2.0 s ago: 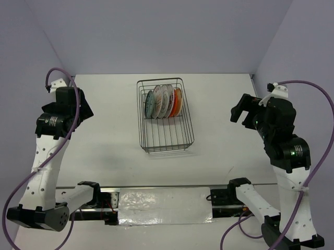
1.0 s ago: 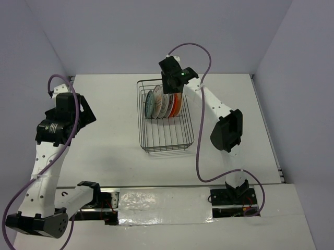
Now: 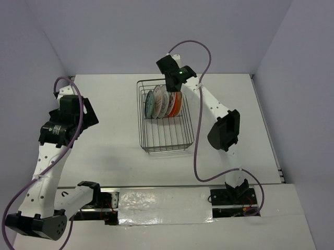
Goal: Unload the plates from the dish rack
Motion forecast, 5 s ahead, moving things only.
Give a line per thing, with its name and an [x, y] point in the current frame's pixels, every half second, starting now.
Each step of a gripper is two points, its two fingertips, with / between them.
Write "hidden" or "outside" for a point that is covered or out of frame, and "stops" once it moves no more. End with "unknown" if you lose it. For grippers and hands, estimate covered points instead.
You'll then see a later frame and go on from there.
white plate with red characters: [170, 100] [214, 81] [214, 109] [214, 112] [213, 112] [213, 112] [214, 111] [214, 111] hidden hidden hidden
white plate with dark rings: [163, 102] [163, 102] [163, 102] [163, 102] [163, 102] [166, 102] [188, 105] [210, 107] [212, 110] stops
robot's left gripper: [71, 125]/[91, 118] [72, 124]/[92, 116] [89, 121]/[109, 117] [93, 113]/[112, 109] [92, 116]/[111, 112] [93, 127]/[112, 123] [94, 127]/[112, 124] [99, 121]/[117, 118] [99, 123]/[117, 120] stops
robot's right gripper: [175, 89]/[176, 89] [229, 80]/[229, 80] [225, 114]/[227, 118] [203, 94]/[215, 101] [166, 82]/[173, 82] [168, 96]/[172, 95] [181, 86]/[181, 86] [230, 104]/[230, 104] [223, 108]/[223, 109] [215, 94]/[229, 103] [158, 74]/[171, 73]

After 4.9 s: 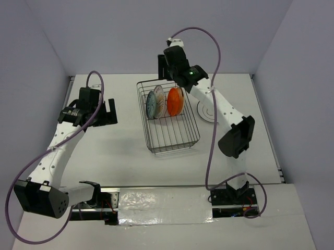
white plate with orange sunburst: [159, 102] [159, 102] [160, 101] [196, 69] [214, 98] [215, 107] [213, 108] stops
blue-green patterned plate: [151, 105] [151, 105] [151, 106] [151, 106] [151, 106] [151, 106] [151, 106] [151, 106] [151, 106] [152, 105] [157, 92]
robot's left gripper: [97, 122]/[116, 120] [94, 123]/[113, 121] [94, 124]/[113, 122] [96, 123]/[114, 121] [121, 95]/[140, 93] [147, 92]/[164, 92] [148, 98]/[161, 98] [146, 100]/[161, 101] [126, 83]/[146, 80] [75, 102]/[95, 94] [75, 113]/[95, 106]
robot's right gripper: [161, 73]/[175, 72] [160, 92]/[168, 89] [165, 95]/[165, 95] [209, 68]/[210, 68] [229, 111]/[229, 111] [223, 110]/[225, 113] [221, 105]/[233, 116] [207, 106]/[222, 114] [167, 102]/[182, 100] [153, 105]/[160, 103] [162, 91]/[164, 91]

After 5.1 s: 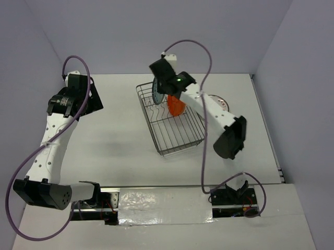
blue-green patterned plate: [158, 90] [123, 115] [113, 143] stops
orange plate: [175, 102] [175, 102] [175, 102] [175, 102] [175, 102] [175, 102] [176, 102] [170, 98] [130, 75] [116, 102] [115, 137]
robot's left gripper: [75, 113]/[95, 106] [63, 102]/[83, 90] [62, 105]/[82, 94] [103, 86]/[122, 78] [169, 98]/[186, 95] [169, 104]/[182, 102] [176, 104]/[181, 103] [179, 101]/[180, 101] [148, 70]/[149, 70] [118, 127]/[119, 127] [115, 132]/[126, 131]
robot's right gripper: [164, 88]/[166, 88] [129, 113]/[130, 113] [111, 137]/[125, 135] [191, 76]/[210, 84] [218, 117]/[237, 126] [218, 122]/[237, 129] [216, 122]/[235, 128] [213, 122]/[233, 127] [212, 119]/[231, 124] [206, 114]/[225, 119] [204, 112]/[222, 117]

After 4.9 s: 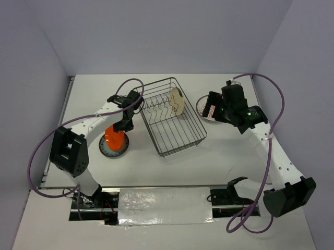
orange plate: [115, 137] [115, 139] [114, 142] stops
cream plate with dark patch: [177, 101] [177, 101] [177, 101] [177, 101] [176, 101] [175, 85] [136, 110] [103, 134] [113, 136] [115, 142] [115, 142]
robot's left gripper: [116, 132]/[125, 131] [127, 106]/[144, 103] [168, 90]/[183, 84] [177, 99]/[184, 96] [181, 97]/[182, 97] [178, 78]/[179, 78] [106, 87]/[107, 87] [112, 127]/[113, 127] [118, 130]/[122, 129] [104, 127]/[122, 122] [64, 121]/[81, 110]
robot's right gripper: [204, 112]/[222, 117] [204, 108]/[223, 113] [214, 113]/[233, 120] [217, 121]/[236, 128] [217, 121]/[236, 128] [216, 120]/[235, 127] [212, 118]/[231, 124] [206, 113]/[224, 118] [204, 112]/[223, 117] [204, 107]/[223, 111] [217, 101]/[237, 105]

